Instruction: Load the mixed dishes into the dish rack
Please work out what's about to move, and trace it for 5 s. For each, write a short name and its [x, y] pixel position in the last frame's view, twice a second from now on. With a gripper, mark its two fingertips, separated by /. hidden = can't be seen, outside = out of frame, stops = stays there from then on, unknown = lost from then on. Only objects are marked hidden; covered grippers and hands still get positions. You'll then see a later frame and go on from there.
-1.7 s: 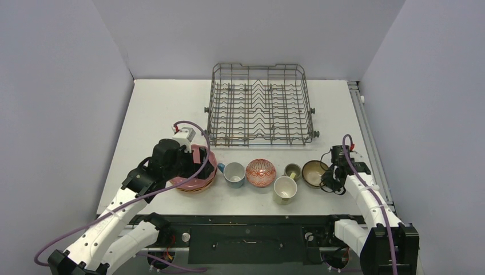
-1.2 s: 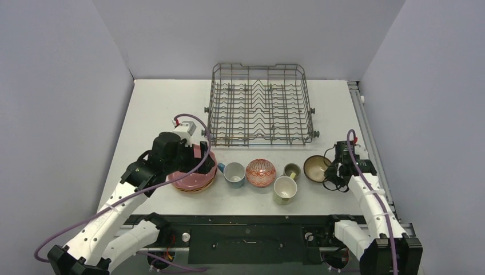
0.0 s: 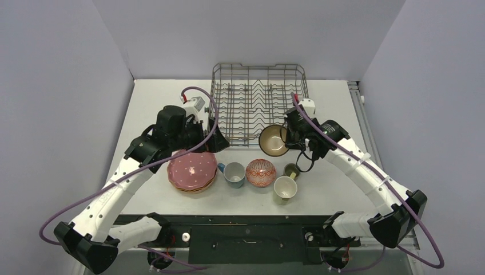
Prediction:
dark bowl with tan interior: [274, 141] [262, 145] [257, 148] [256, 150] [254, 150] [253, 150] [251, 152] [249, 152] [248, 151] stops
left gripper: [229, 144]/[214, 125] [239, 146]/[228, 124] [246, 148]/[239, 126] [247, 150]/[243, 132] [245, 150]/[243, 140] [243, 149]/[241, 146] [241, 151]/[238, 148] [239, 153]/[235, 150] [241, 153]/[236, 150] stops
right gripper: [286, 142]/[290, 143] [274, 143]/[279, 144] [268, 145]/[273, 146] [268, 146]/[272, 147] [267, 147]/[271, 147] [266, 147]/[271, 147] [264, 147]/[275, 150] [266, 148]/[284, 154] [266, 148]/[284, 156] [262, 149]/[278, 158] [258, 146]/[273, 156]

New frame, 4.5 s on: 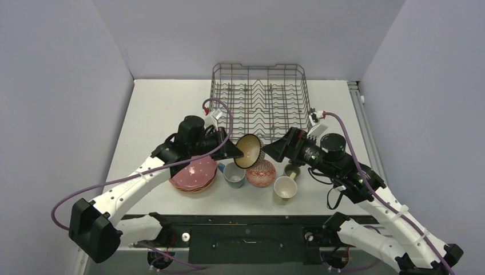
dark bowl with tan interior: [249, 151] [248, 148] [248, 147] [247, 147] [247, 148] [246, 149] [246, 148] [246, 149] [249, 150] [254, 148] [264, 136]
left gripper: [243, 154]/[239, 152] [244, 151]/[240, 149] [245, 150]/[240, 148] [244, 150]/[240, 148] [244, 151]/[239, 149] [243, 152]/[238, 150] [242, 151]/[238, 150] [243, 151]/[237, 148] [244, 150]/[234, 143] [243, 146]/[227, 135] [235, 146]/[219, 131]
right gripper: [262, 149]/[278, 158] [257, 146]/[273, 156] [253, 145]/[268, 155] [251, 145]/[265, 155] [249, 145]/[263, 155] [248, 146]/[262, 154] [248, 146]/[260, 153] [248, 146]/[258, 152] [250, 146]/[259, 152] [254, 144]/[262, 150] [262, 132]/[270, 138]

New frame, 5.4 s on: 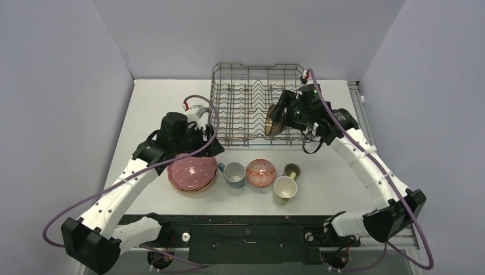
dark bowl with tan interior: [275, 121] [284, 112] [287, 104] [289, 100] [288, 100] [288, 100] [287, 100] hidden hidden hidden hidden
left gripper: [224, 150]/[211, 131] [222, 161]/[211, 141] [223, 167]/[215, 148] [223, 168]/[216, 150] [222, 168]/[216, 150] [221, 167]/[215, 149] stops
right gripper: [271, 117]/[278, 122] [274, 107]/[284, 109] [276, 99]/[286, 100] [278, 95]/[289, 94] [279, 95]/[290, 92] [280, 94]/[292, 89] [280, 93]/[294, 86] [278, 94]/[297, 90] [277, 95]/[298, 90] [276, 96]/[297, 91] [273, 99]/[296, 93]

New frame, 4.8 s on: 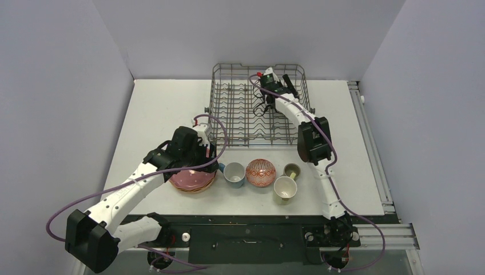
left gripper: [218, 166]/[214, 148] [218, 166]/[214, 148] [218, 165]/[213, 148] [218, 165]/[213, 147] [217, 165]/[212, 147] [220, 166]/[214, 147] [228, 173]/[221, 152] [242, 184]/[235, 161] [252, 187]/[245, 165] [260, 190]/[254, 170] [260, 188]/[255, 169]
right gripper: [274, 98]/[297, 92] [271, 101]/[294, 94] [270, 103]/[293, 94] [270, 104]/[294, 92] [271, 106]/[298, 91] [272, 114]/[306, 99] [272, 133]/[306, 117] [279, 144]/[311, 128] [285, 150]/[314, 140] [289, 154]/[315, 148] [290, 155]/[315, 150]

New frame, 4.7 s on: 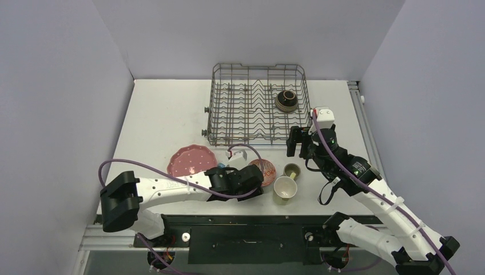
red patterned bowl: [261, 173] [261, 173] [261, 173] [261, 173] [261, 173] [261, 173] [262, 174] [265, 177] [262, 174] [261, 169] [260, 161]
blue mug: [234, 175] hidden hidden [229, 168] stops
left gripper: [263, 191]/[257, 172] [259, 185]/[254, 167] [257, 181]/[253, 164] [259, 181]/[255, 163] [264, 183]/[260, 165] [264, 184]/[261, 167] [260, 182]/[258, 167] [257, 177]/[253, 174] [255, 173]/[250, 172] [253, 169]/[248, 168] [249, 161]/[245, 160]

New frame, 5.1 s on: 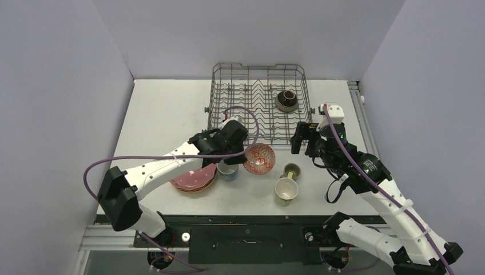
red patterned bowl: [259, 159] [256, 154] [254, 149] [257, 145] [258, 142] [258, 139] [258, 138] [258, 138] [256, 140] [255, 140] [256, 144]
left gripper: [248, 159]/[244, 157] [245, 154]/[242, 152] [244, 150]/[240, 147] [248, 146]/[244, 144] [249, 144]/[245, 142] [251, 141]/[246, 140] [251, 141]/[246, 140] [251, 141]/[246, 140] [249, 142]/[244, 140] [248, 143]/[243, 141] [249, 142]/[240, 136]
right gripper: [294, 153]/[311, 155] [287, 148]/[307, 156] [280, 145]/[302, 158] [273, 146]/[291, 159] [265, 144]/[284, 157] [264, 139]/[278, 151] [262, 136]/[274, 148] [262, 136]/[272, 146] [261, 137]/[270, 145] stops

